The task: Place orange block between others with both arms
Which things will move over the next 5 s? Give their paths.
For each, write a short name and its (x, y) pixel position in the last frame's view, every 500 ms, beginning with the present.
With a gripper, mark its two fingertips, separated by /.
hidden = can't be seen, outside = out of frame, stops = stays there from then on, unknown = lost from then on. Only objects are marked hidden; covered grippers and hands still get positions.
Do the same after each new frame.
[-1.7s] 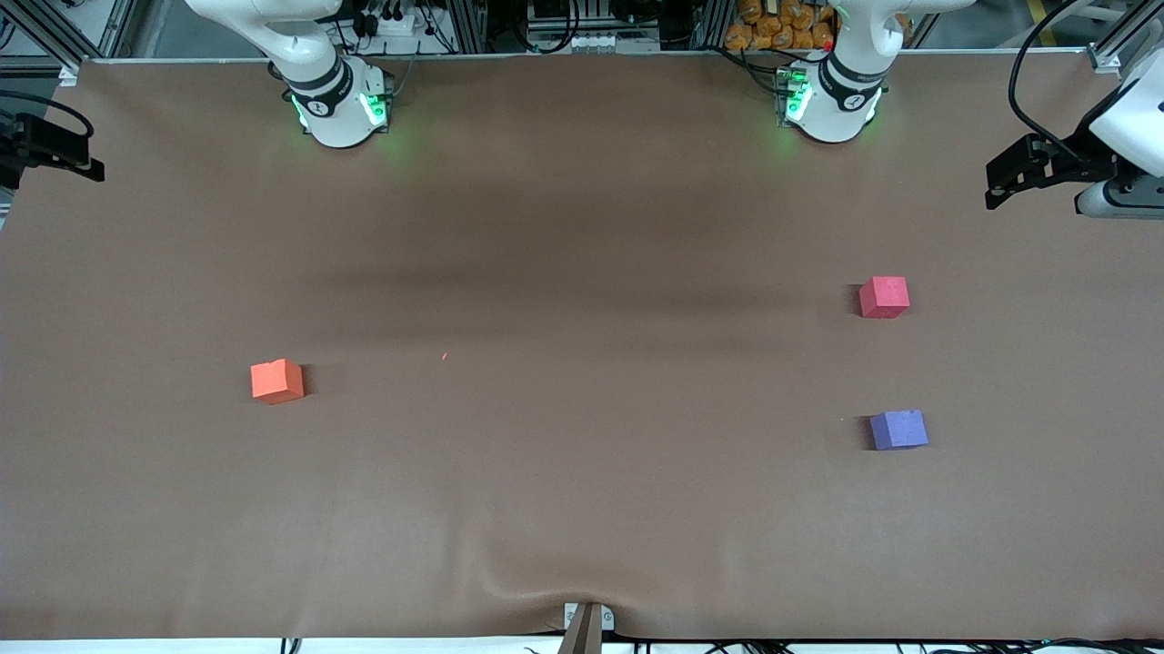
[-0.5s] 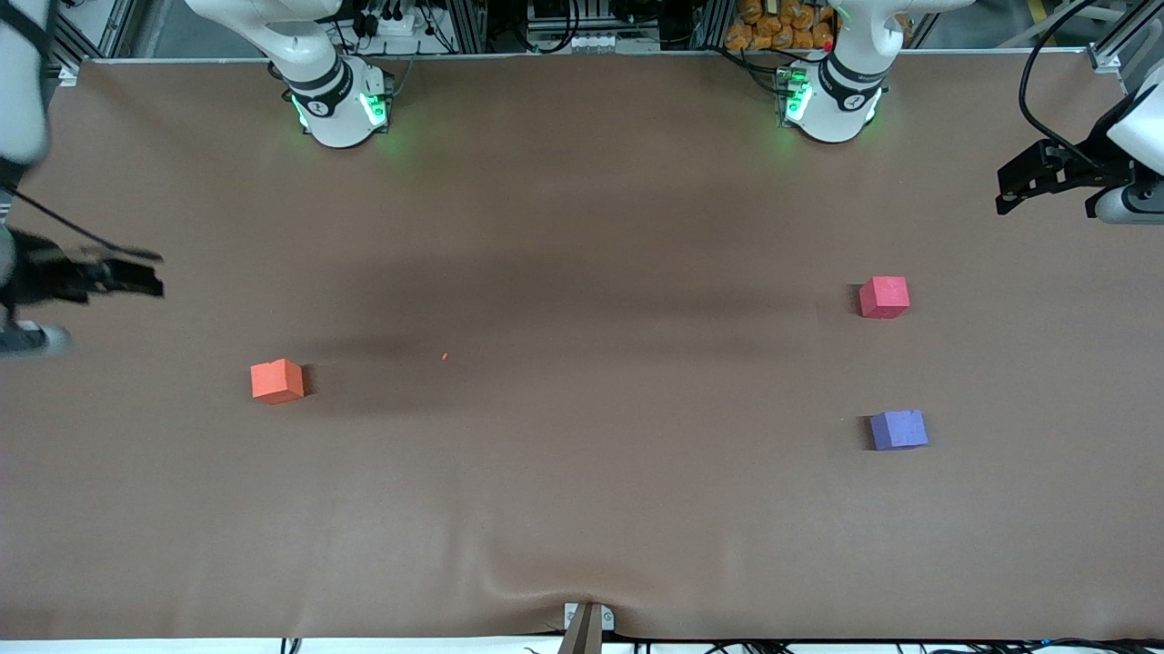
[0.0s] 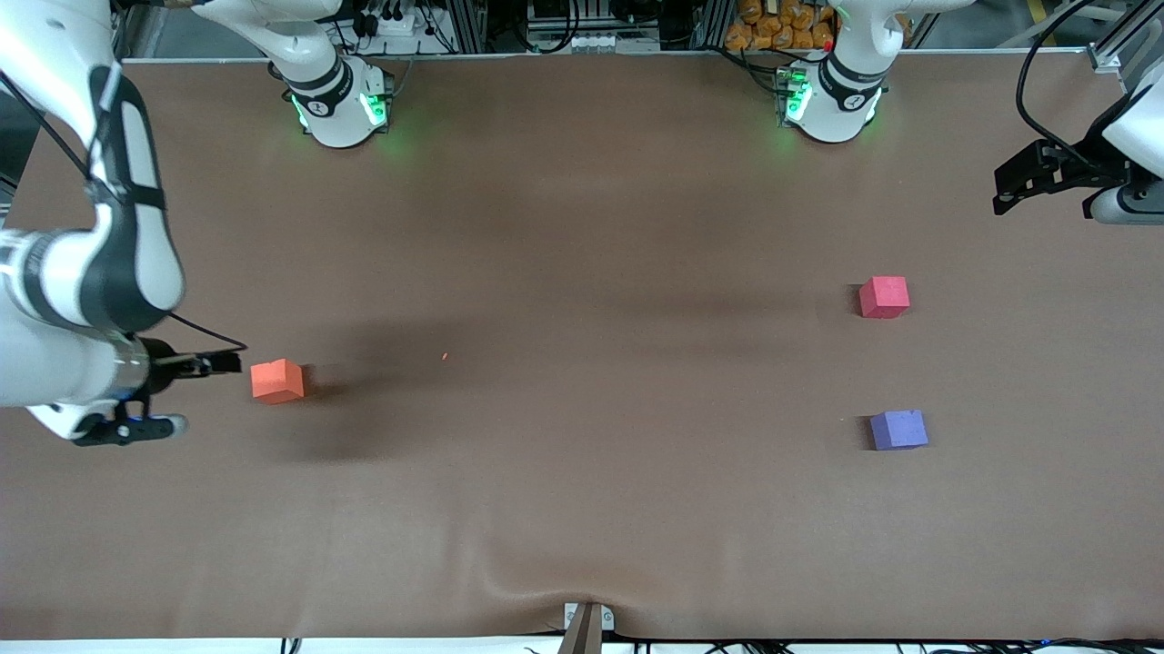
orange block: (276, 381) (276, 381) (277, 381) (278, 381) (286, 388) (301, 399) (426, 372) (488, 350) (547, 328) (593, 310) (593, 307)
robot's left gripper: (998, 209)/(1080, 211) (991, 210)/(1073, 213) (991, 210)/(1073, 213) (988, 213)/(1069, 217) (980, 217)/(1059, 221) (978, 216)/(1057, 221) (977, 216)/(1057, 221) (977, 218)/(1057, 223) (971, 220)/(1051, 225) (969, 223)/(1048, 228) (919, 245)/(993, 253)
robot's right gripper: (178, 372)/(235, 367) (215, 385)/(266, 377) (234, 395)/(282, 383) (242, 393)/(289, 380) (255, 390)/(288, 381) (280, 406)/(307, 398) (411, 377)/(439, 373) (523, 323)/(550, 319) (576, 304)/(605, 303) (567, 313)/(614, 312) (526, 309)/(579, 309)

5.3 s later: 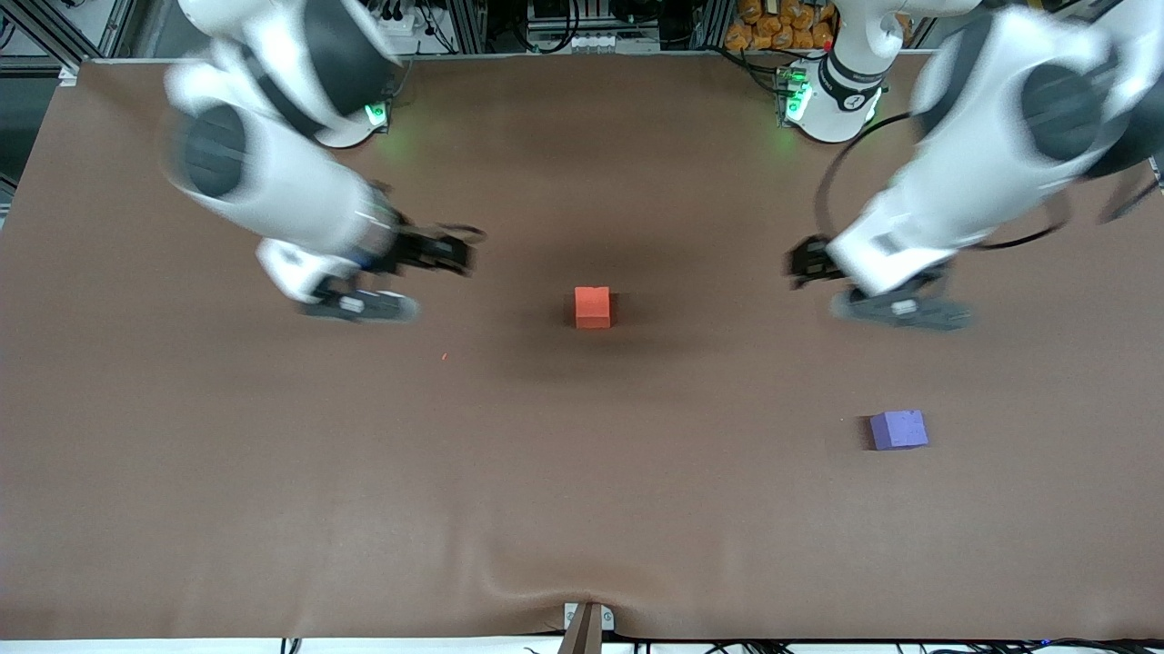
orange block: (593, 307) (593, 307) (593, 307) (593, 307) (593, 307) (667, 334) (805, 357) (875, 366) (891, 372) stops
robot's left gripper: (804, 282)/(871, 292) (634, 296)/(691, 304) (568, 299)/(617, 302) (566, 309)/(613, 310) (568, 307)/(605, 308) (619, 338)/(651, 338) (787, 357)/(821, 359) (861, 363)/(893, 368) (880, 371)/(909, 376) stops
robot's right gripper: (405, 268)/(466, 269) (176, 220)/(247, 221) (65, 220)/(140, 215) (62, 220)/(138, 214) (38, 219)/(114, 213) (35, 219)/(111, 213) (37, 220)/(113, 213) (41, 221)/(117, 214) (49, 223)/(125, 214) stops

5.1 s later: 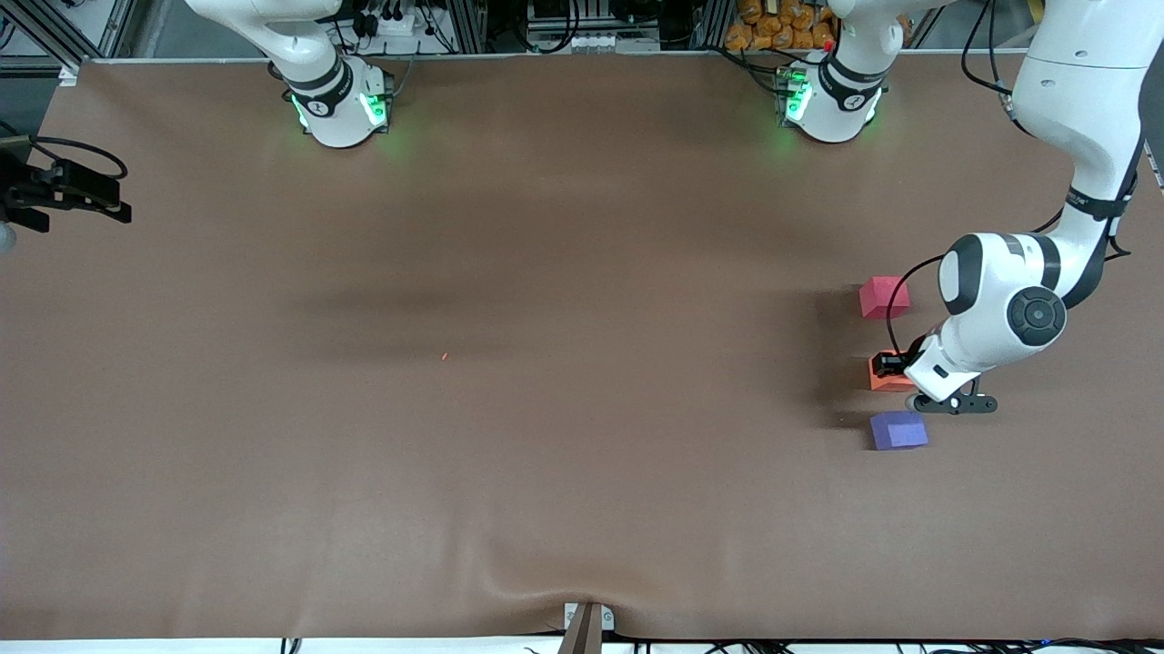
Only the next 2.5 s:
robot's left gripper: (880, 374)/(909, 374) (877, 373)/(906, 373) (876, 371)/(925, 370) (918, 340)/(980, 334) (972, 272)/(1052, 265) (978, 224)/(1062, 218)

